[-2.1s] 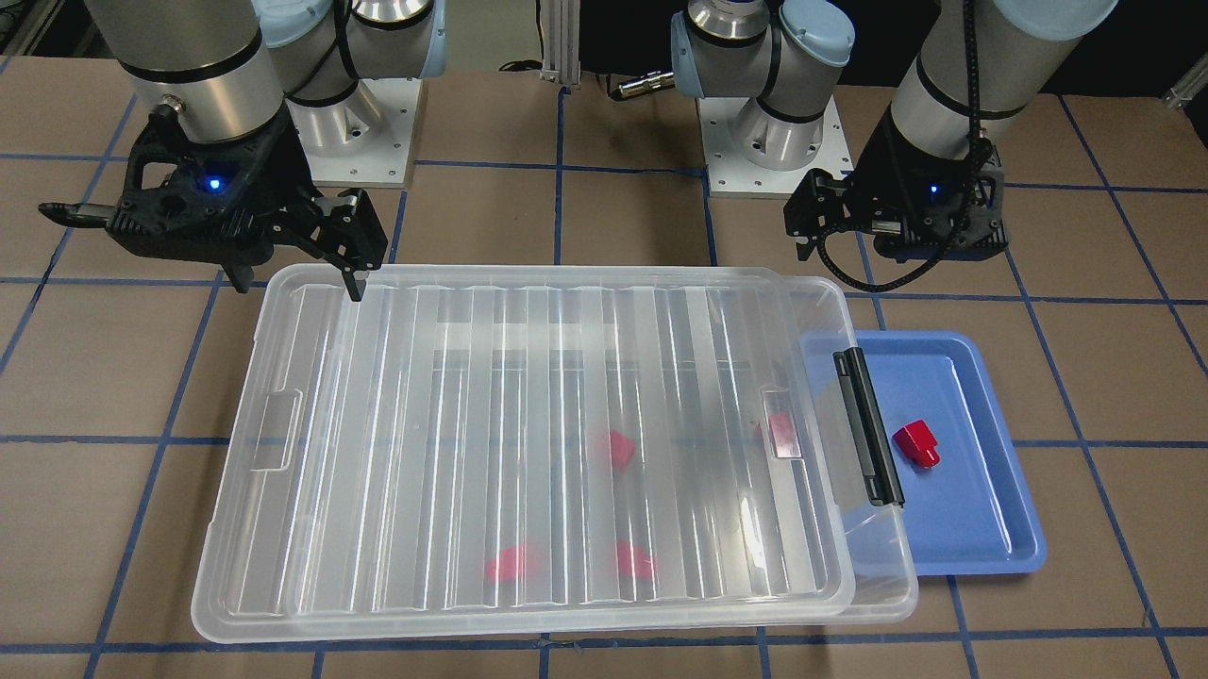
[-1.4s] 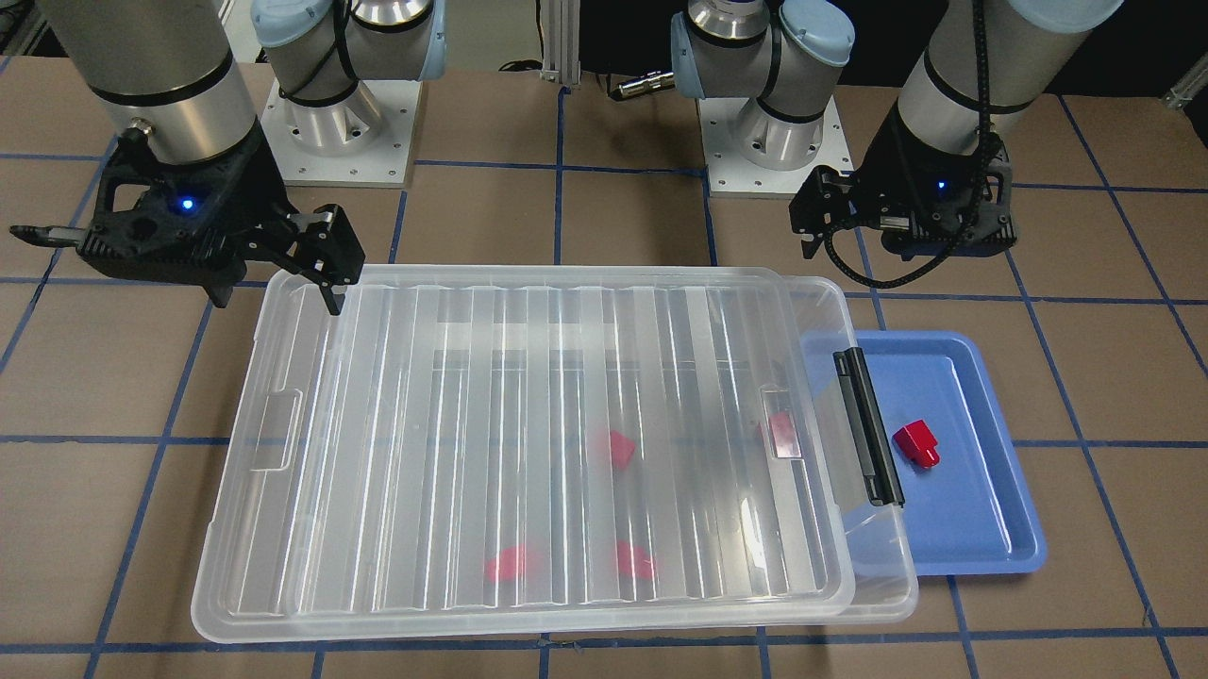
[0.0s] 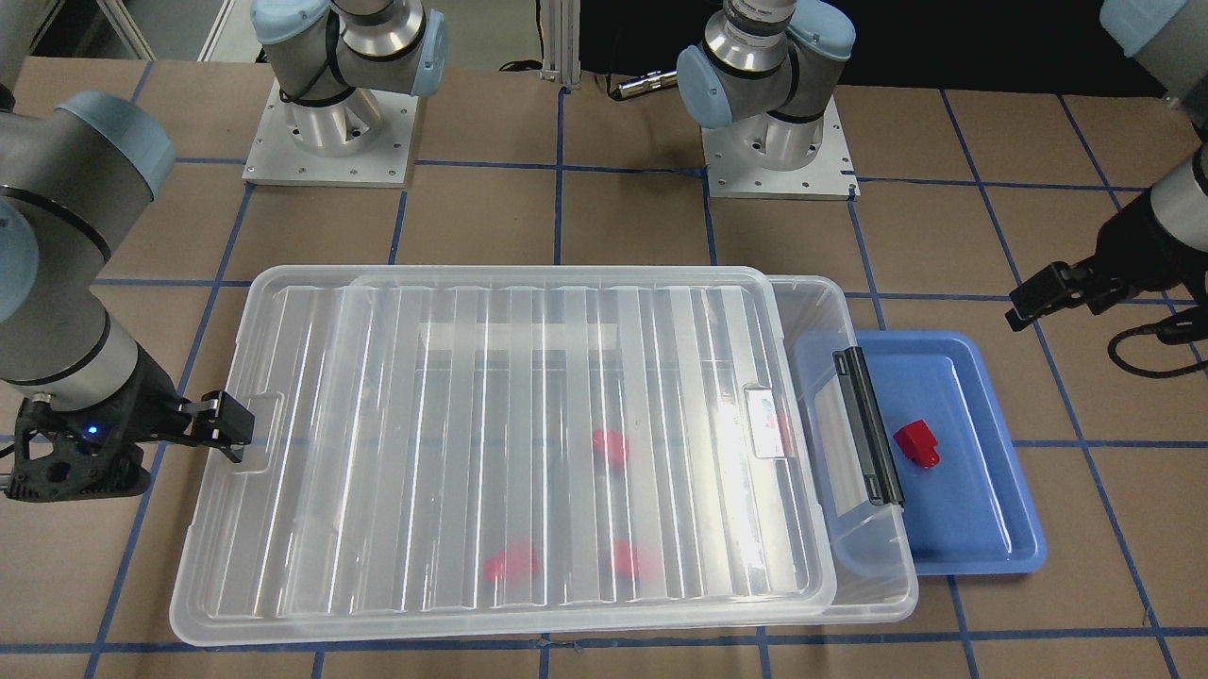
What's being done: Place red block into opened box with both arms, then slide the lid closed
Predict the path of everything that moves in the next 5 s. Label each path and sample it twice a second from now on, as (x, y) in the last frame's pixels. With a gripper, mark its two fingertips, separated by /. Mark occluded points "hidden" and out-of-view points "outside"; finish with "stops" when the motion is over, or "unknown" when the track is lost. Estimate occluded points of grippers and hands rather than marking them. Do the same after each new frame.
clear plastic lid: (506, 449) (452, 449) (401, 449) (379, 447) (360, 445) stops
red block: (917, 443) (917, 443) (917, 443) (917, 443) (918, 443) (924, 443) (939, 443) (887, 423) (835, 411) (783, 426) (752, 435)
robot's left gripper: (1055, 286)/(986, 303) (1029, 352)/(972, 369) (972, 396)/(917, 410) (943, 413)/(891, 426) (924, 414)/(876, 426) (912, 421)/(896, 425) (986, 420)/(968, 424) (970, 379)/(946, 380) (809, 385)/(784, 384) (759, 401)/(737, 400) (744, 407)/(724, 406)
robot's right gripper: (235, 449)/(142, 457) (180, 452)/(86, 460) (131, 449)/(35, 456) (97, 443)/outside (89, 441)/outside (80, 440)/outside (98, 370)/outside (237, 291)/(133, 286) (334, 275)/(235, 268) stops

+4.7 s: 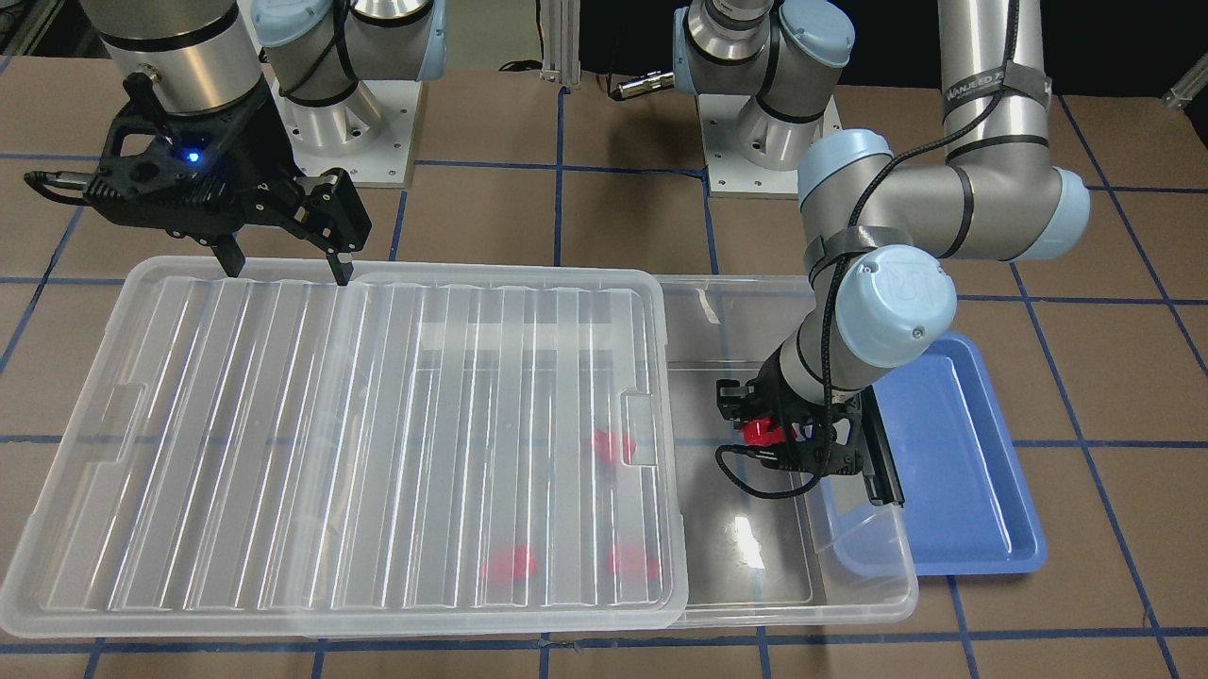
clear plastic lid: (359, 445) (359, 445) (359, 445) (359, 445) (359, 445) (359, 445) (359, 445) (367, 445) (392, 446) (417, 447) (458, 447)
red block: (761, 432) (746, 436) (740, 440) stops
robot's left gripper: (750, 403)/(729, 402) (740, 410)/(721, 409) (735, 416)/(716, 415) (733, 417)/(713, 417) (755, 417)/(702, 416) (790, 402)/(720, 402) (848, 340)/(764, 339) (871, 284)/(782, 282) (868, 282)/(784, 282) (862, 268)/(780, 269) (859, 268)/(778, 269)
robot's right gripper: (340, 276)/(242, 269) (340, 276)/(242, 269) (340, 276)/(242, 269) (340, 276)/(242, 269) (340, 276)/(242, 269) (249, 301)/(144, 298) (113, 346)/(8, 350) (43, 388)/outside (57, 397)/outside (107, 402)/(18, 410) (168, 403)/(80, 411)

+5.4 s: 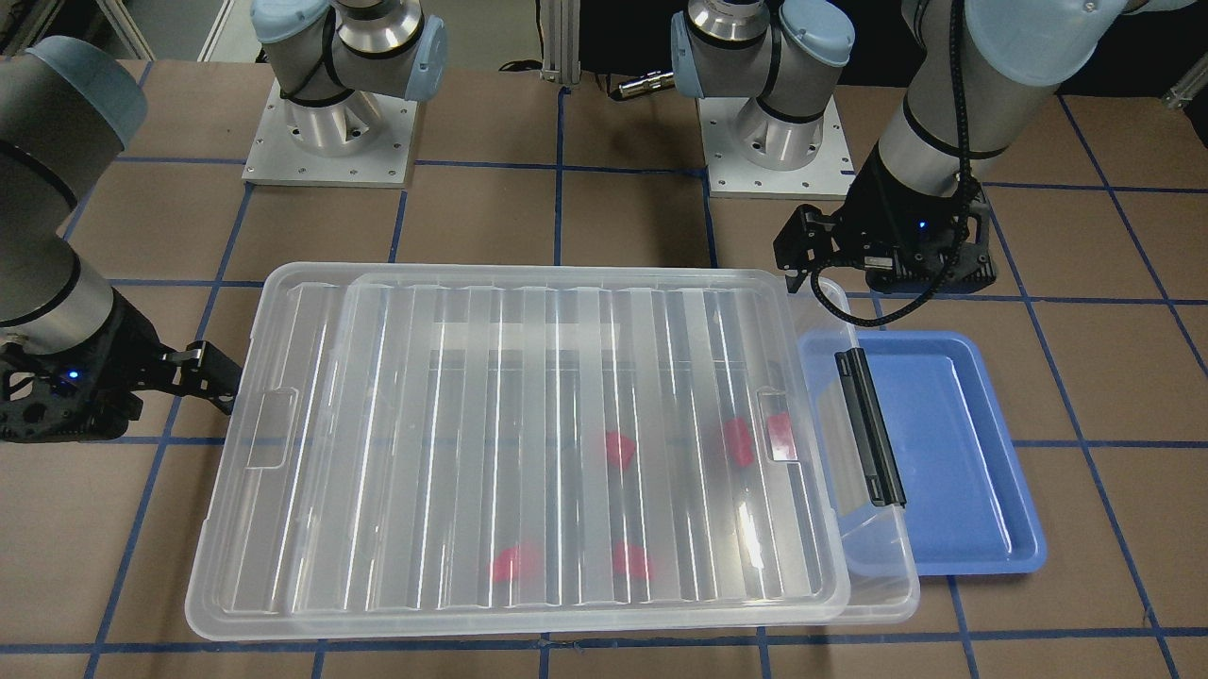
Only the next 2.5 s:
clear plastic lid: (523, 449) (540, 448) (557, 448) (570, 447) stops
robot's right gripper: (228, 402)/(141, 409) (264, 400)/(177, 405) (269, 398)/(182, 404) (269, 395)/(178, 401) (260, 343)/(161, 346) (304, 269)/(205, 267)

